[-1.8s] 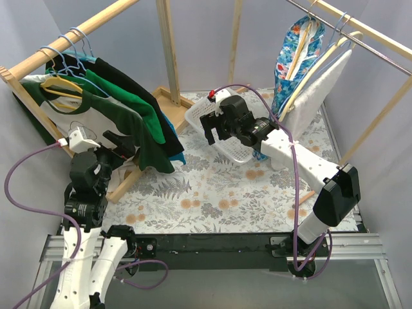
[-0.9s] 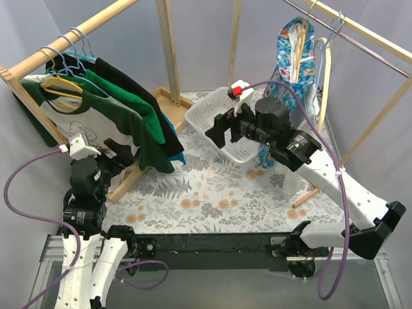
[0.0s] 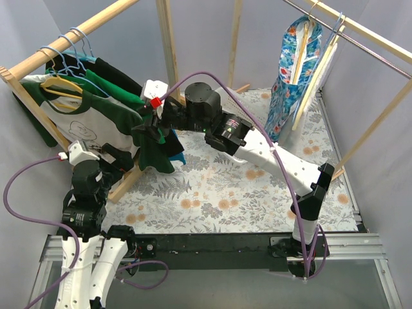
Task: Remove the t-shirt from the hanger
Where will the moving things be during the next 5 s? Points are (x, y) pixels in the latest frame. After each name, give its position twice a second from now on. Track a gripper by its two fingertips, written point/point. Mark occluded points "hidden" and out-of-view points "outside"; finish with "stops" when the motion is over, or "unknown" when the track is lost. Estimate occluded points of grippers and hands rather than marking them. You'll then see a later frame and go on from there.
green and white t-shirt: (97, 124) (97, 124) (97, 124) (100, 124) (105, 122) (119, 129) (143, 142) (179, 163) (202, 150) (209, 167) (209, 183)
yellow hanger: (75, 98) (75, 98) (76, 97) (77, 94) (79, 88) (100, 99) (130, 115) (175, 136) (192, 113) (190, 129) (183, 153)
robot's left gripper: (109, 168)/(128, 152) (110, 168)/(128, 152) (109, 169)/(127, 153) (109, 169)/(127, 153) (108, 169)/(126, 154) (108, 169)/(126, 154) (108, 169)/(127, 154) (123, 153)/(144, 150) (138, 133)/(156, 133) (136, 128)/(155, 133) (157, 153)/(170, 169)
robot's right gripper: (132, 128)/(137, 110) (117, 122)/(121, 105) (119, 114)/(120, 112) (122, 108)/(123, 107) (121, 94)/(122, 93) (125, 95)/(126, 94) (168, 117)/(168, 115) (212, 145)/(212, 144) (242, 124)/(243, 122) (235, 138)/(236, 137) (221, 161)/(222, 160)

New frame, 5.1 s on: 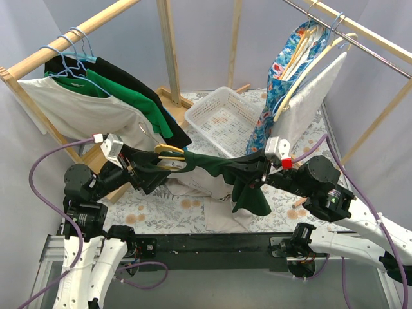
green and white t-shirt: (209, 185) (209, 185) (210, 192) (212, 194) (212, 192) (205, 186) (199, 185) (201, 189) (212, 189) (210, 190) (203, 191)
yellow hanger: (181, 159) (183, 160) (182, 171) (186, 176) (185, 180) (180, 173) (175, 174) (173, 182) (182, 185) (182, 182) (179, 178)
robot's left gripper: (158, 155)/(170, 169) (156, 152)/(168, 168) (161, 156)/(167, 164) (167, 165)/(170, 171) (171, 174)/(171, 176) (166, 162)/(167, 164) (161, 171)/(162, 173) (162, 179)/(163, 181) (166, 188)/(167, 190) (166, 187)/(167, 189) (162, 178)/(163, 180)
robot's right gripper: (221, 162)/(221, 161) (224, 164)/(224, 163) (223, 173)/(223, 172) (224, 172)/(224, 171) (226, 166)/(227, 163) (238, 156)/(257, 140) (236, 156)/(253, 143) (253, 145)/(253, 145) (289, 145)/(289, 145) (274, 140)/(291, 138) (234, 162)/(250, 146)

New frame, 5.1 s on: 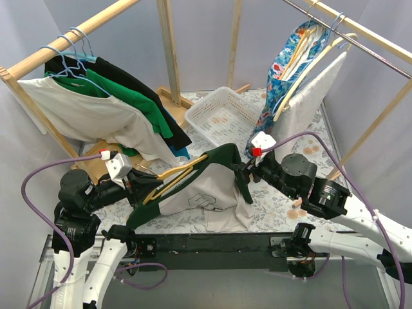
yellow hanger: (178, 177) (177, 180) (182, 176) (187, 171) (191, 165) (190, 170) (192, 176) (194, 179) (193, 178) (196, 168) (198, 165)
robot's left gripper: (162, 179)/(163, 180) (162, 183)/(163, 185) (164, 184)/(164, 186) (165, 186)/(165, 188) (167, 174)/(167, 175) (172, 173)/(172, 175) (175, 180)/(175, 181) (175, 181)/(176, 182) (174, 178)/(175, 180) (166, 166)/(173, 179) (150, 147)/(166, 162)
robot's right gripper: (231, 163)/(246, 147) (237, 151)/(237, 151) (256, 142)/(256, 142) (277, 136)/(277, 136) (256, 153)/(258, 152) (246, 163)/(256, 145) (221, 160)/(226, 140) (225, 155)/(226, 138) (223, 159)/(223, 159) (231, 162)/(231, 162) (233, 161)/(233, 161)

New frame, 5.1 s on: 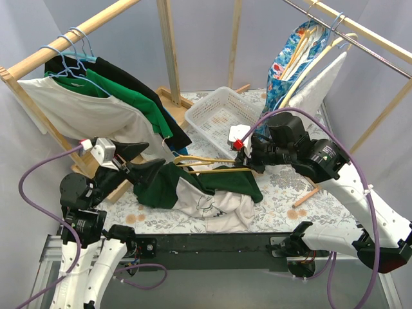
green and white t-shirt: (203, 196) (202, 196) (202, 197) (199, 198) (199, 197) (200, 193) (201, 186) (204, 185) (207, 185) (204, 183) (200, 182)
yellow hanger: (198, 165) (196, 172) (190, 188) (180, 193) (179, 182) (186, 165) (198, 154) (207, 156) (216, 157) (227, 144) (238, 117)
robot's left gripper: (149, 144)/(164, 158) (149, 131)/(156, 133) (154, 128)/(161, 130) (161, 138)/(167, 141) (157, 144)/(163, 147) (152, 140)/(159, 143) (141, 137)/(154, 139) (152, 152)/(166, 152) (161, 152)/(167, 152) (146, 147)/(147, 147) (142, 150)/(143, 150)
robot's right gripper: (234, 162)/(234, 162) (234, 168)/(234, 168) (225, 180)/(225, 180) (209, 180)/(209, 180) (211, 172)/(211, 172) (221, 166)/(221, 166) (238, 160)/(238, 160) (249, 160)/(249, 160) (256, 166)/(256, 166) (270, 164)/(270, 164) (287, 142)/(287, 142)

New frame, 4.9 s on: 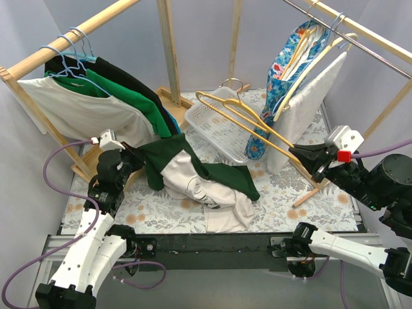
green and white t-shirt: (200, 182) (202, 187) (203, 187) (203, 187) (203, 187) (203, 187) (203, 187) (204, 188) (209, 195) stops
yellow hanger: (243, 120) (197, 97) (161, 58) (138, 51) (126, 51) (126, 50) (127, 58) stops
robot's left gripper: (142, 150)/(143, 149) (155, 153)/(156, 152) (160, 156)/(161, 156) (161, 157)/(162, 157) (161, 157)/(162, 158) (161, 158)/(161, 158) (161, 158)/(161, 158) (164, 159)/(165, 159) (189, 173)/(190, 173) (178, 174)/(196, 174) (161, 170)/(183, 170)
robot's right gripper: (289, 145)/(289, 145) (238, 119)/(238, 119) (196, 84)/(196, 84) (170, 59)/(170, 59) (160, 63)/(160, 63) (160, 64)/(160, 64) (162, 73)/(164, 71) (184, 92)/(203, 74) (202, 153)/(216, 134) (217, 177)/(233, 163) (211, 176)/(227, 161)

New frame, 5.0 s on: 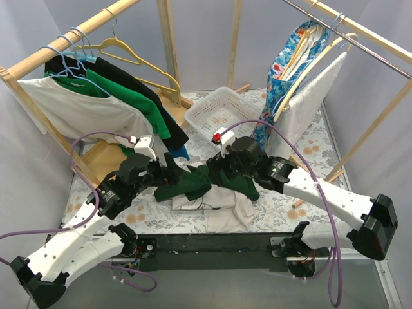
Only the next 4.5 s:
green and white t-shirt: (209, 195) (209, 196) (208, 195) (213, 180) (220, 137) (225, 106) (230, 129) stops
robot's left gripper: (160, 170)/(182, 170) (156, 168)/(178, 167) (154, 167)/(177, 166) (154, 167)/(177, 166) (154, 167)/(176, 166) (153, 168)/(175, 167) (153, 168)/(176, 166) (153, 167)/(175, 167) (154, 168)/(176, 167) (141, 169)/(163, 163)
robot's right gripper: (209, 175)/(224, 160) (202, 188)/(217, 174) (207, 185)/(212, 181) (218, 179)/(219, 179) (224, 109)/(224, 109) (228, 82)/(229, 82) (233, 121)/(233, 121) (219, 119)/(233, 112) (203, 130)/(215, 118) (160, 113)/(168, 96)

